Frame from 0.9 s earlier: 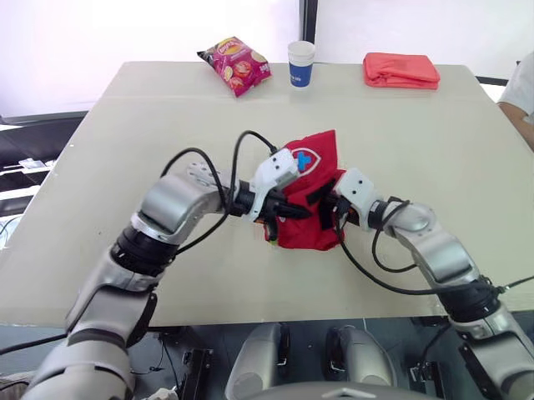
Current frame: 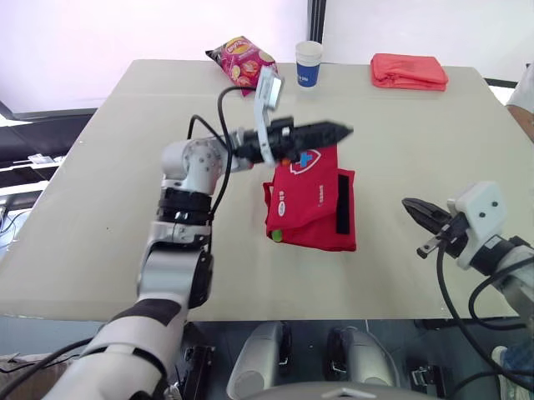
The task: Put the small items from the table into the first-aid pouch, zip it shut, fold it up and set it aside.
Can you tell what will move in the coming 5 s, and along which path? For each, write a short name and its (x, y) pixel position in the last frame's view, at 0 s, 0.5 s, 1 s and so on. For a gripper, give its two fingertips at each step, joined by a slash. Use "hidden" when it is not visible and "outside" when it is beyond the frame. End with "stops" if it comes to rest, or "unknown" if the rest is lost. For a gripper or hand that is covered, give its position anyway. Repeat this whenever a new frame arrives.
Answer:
red first-aid pouch: (310, 198) (310, 198) (307, 200) (310, 205) (318, 210) (312, 212) (306, 209) (305, 208) (322, 206) (350, 202) (446, 187)
left gripper: (352, 128)/(353, 131) (290, 125)/(290, 127) (306, 152)/(308, 156) (326, 172)/(328, 175) (334, 176)/(336, 179) (326, 183)/(327, 186) (284, 188)/(289, 198) (258, 188)/(267, 213) (265, 185)/(278, 217) (282, 180)/(297, 213) (312, 166)/(328, 200)
right gripper: (401, 202)/(403, 199) (407, 209)/(409, 207) (343, 212)/(345, 209) (340, 227)/(342, 224) (349, 216)/(351, 213) (342, 197)/(343, 194) (339, 203)/(348, 196) (338, 205)/(343, 198) (352, 211)/(349, 207) (379, 214)/(377, 209) (474, 195)/(472, 191)

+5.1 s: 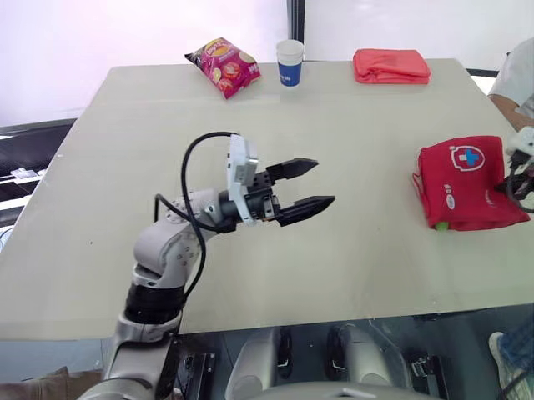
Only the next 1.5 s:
left gripper: (319, 162)/(335, 198) (288, 176)/(306, 206) (257, 190)/(276, 215) (232, 202)/(253, 222)
right gripper: (496, 190)/(494, 187) (467, 204)/(476, 192) (437, 219)/(458, 197) (414, 230)/(443, 201)

